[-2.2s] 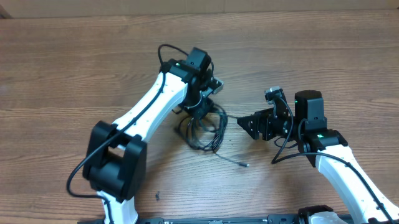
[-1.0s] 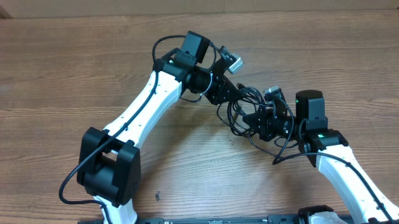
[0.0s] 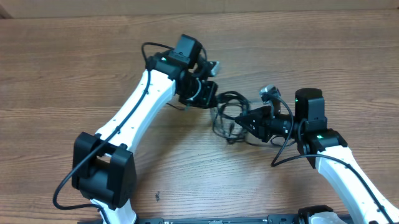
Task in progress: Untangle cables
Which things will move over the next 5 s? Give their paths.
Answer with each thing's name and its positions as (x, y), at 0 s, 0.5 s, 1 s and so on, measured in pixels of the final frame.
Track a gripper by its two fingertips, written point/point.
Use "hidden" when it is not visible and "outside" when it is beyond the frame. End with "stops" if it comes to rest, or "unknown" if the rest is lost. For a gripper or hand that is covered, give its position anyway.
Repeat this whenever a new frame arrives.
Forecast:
tangled black cables: (230, 117) (212, 118) (220, 119) (228, 122) (230, 123) (230, 123) (230, 122) (224, 122) (221, 119) (221, 120) (219, 134)
robot's left gripper: (215, 104)/(215, 104) (210, 102)/(210, 102) (218, 104)/(218, 104) (235, 107)/(235, 107) (232, 105)/(232, 105) (223, 103)/(223, 103) (222, 103)/(222, 103) (213, 101)/(214, 101) (208, 100)/(208, 100) (210, 101)/(210, 101) (206, 95)/(226, 110)
robot's right gripper: (237, 119)/(240, 116) (239, 115)/(250, 110) (241, 117)/(253, 111) (245, 115)/(253, 112) (247, 114)/(248, 114) (241, 117)/(241, 117) (237, 119)/(237, 119) (234, 123)/(235, 122) (233, 123)/(240, 113) (242, 119)/(254, 114) (243, 118)/(256, 113)

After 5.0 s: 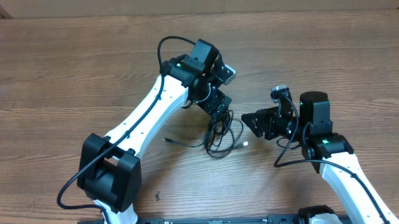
tangled black cables: (219, 134) (206, 135) (207, 133) (209, 132) (210, 132) (212, 130) (212, 104) (220, 122) (225, 138) (225, 140) (225, 130)
robot's left gripper: (206, 95)/(226, 110) (192, 106)/(216, 121) (177, 127)/(205, 134) (183, 138)/(206, 140) (198, 139)/(204, 139) (200, 134)/(200, 134) (195, 94)/(196, 95) (205, 111)/(205, 111) (220, 118)/(220, 119) (215, 126)/(215, 126) (223, 108)/(223, 108)
robot's right gripper: (243, 118)/(256, 113) (246, 118)/(260, 114) (247, 118)/(261, 114) (247, 118)/(262, 114) (247, 118)/(262, 114) (247, 118)/(262, 114) (247, 118)/(262, 114) (247, 110)/(262, 108) stops

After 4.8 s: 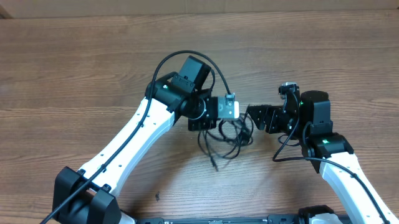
tangled black cables: (226, 137) (224, 121) (224, 112) (223, 108) (221, 106) (221, 108) (223, 110) (227, 115) (231, 121) (238, 133) (237, 140)
robot's left gripper: (218, 119)/(218, 119) (219, 95)/(219, 95) (220, 87)/(220, 87) (219, 84)/(219, 84) (218, 84)/(218, 84) (226, 90)/(226, 90) (219, 86)/(219, 86) (232, 94)/(232, 94) (233, 100)/(233, 100) (239, 113)/(239, 113) (230, 122)/(230, 122)
robot's right gripper: (250, 110)/(265, 109) (247, 112)/(262, 109) (242, 112)/(256, 108) (239, 113)/(251, 108) (237, 114)/(247, 107) (236, 116)/(246, 108) (236, 116)/(246, 109) (235, 118)/(244, 110) (237, 117)/(248, 111) (246, 111)/(260, 109) (248, 111)/(262, 111)

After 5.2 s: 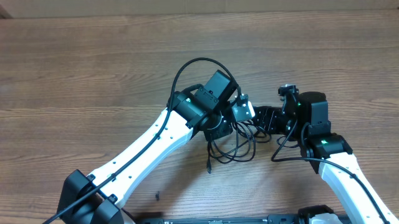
tangled black cables: (234, 141) (218, 139) (224, 126) (231, 120) (241, 118) (245, 113) (234, 100) (215, 93) (217, 102) (235, 114) (240, 118)
robot's left gripper: (222, 123)/(222, 123) (211, 119)/(211, 119) (221, 103)/(221, 103) (227, 87)/(227, 87) (241, 99)/(241, 99) (225, 90)/(225, 90) (205, 78)/(205, 78) (193, 74)/(193, 75) (196, 80)/(196, 80) (217, 92)/(218, 92) (229, 101)/(229, 101)
robot's right gripper: (251, 111)/(266, 112) (264, 108)/(280, 114) (248, 106)/(264, 108) (247, 107)/(263, 109) (261, 112)/(281, 117) (273, 112)/(293, 120) (279, 112)/(299, 122) (265, 105)/(285, 112) (245, 112)/(259, 107) (241, 119)/(254, 108) (248, 113)/(248, 113)

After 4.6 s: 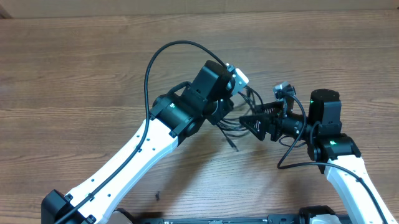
tangled black cables: (237, 115) (241, 119) (233, 119) (223, 119) (201, 114) (210, 109) (195, 121) (194, 122) (193, 121) (196, 114) (208, 88)
robot's left gripper: (221, 95)/(221, 95) (228, 100)/(228, 100) (196, 105)/(197, 106) (184, 100)/(185, 100) (171, 94)/(172, 94) (197, 87)/(203, 92) (188, 83)/(213, 106) (181, 82)/(205, 104) (198, 98)/(199, 98) (199, 63)/(200, 63) (147, 28)/(147, 28)
robot's right gripper: (241, 119)/(254, 108) (248, 113)/(248, 113) (251, 113)/(251, 113) (263, 114)/(263, 114) (262, 111)/(277, 112) (256, 114)/(269, 111) stops

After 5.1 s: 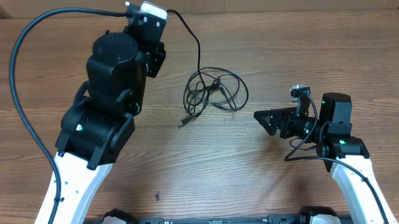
tangled black cables: (209, 87) (210, 88) (210, 89) (209, 89) (209, 93) (213, 96) (218, 99) (217, 102) (219, 101) (219, 101) (223, 100)
robot's left gripper: (139, 24)/(139, 24) (128, 7)/(128, 7) (153, 24)/(153, 24) (188, 38)/(188, 38) (205, 51)/(205, 51) (204, 82)/(205, 82) (207, 88)/(207, 88) (203, 93)/(203, 93) (223, 84)/(224, 84) (254, 94)/(254, 95) (225, 109)/(225, 109)
robot's right gripper: (256, 115)/(270, 112) (256, 115)/(271, 112) (247, 110)/(256, 88) (215, 107)/(228, 80) (216, 87)/(226, 73) (227, 74)/(230, 71) (271, 63)/(273, 62) (299, 75)/(301, 74) (271, 88)/(289, 75) (249, 87)/(265, 77) (267, 71)/(267, 71)

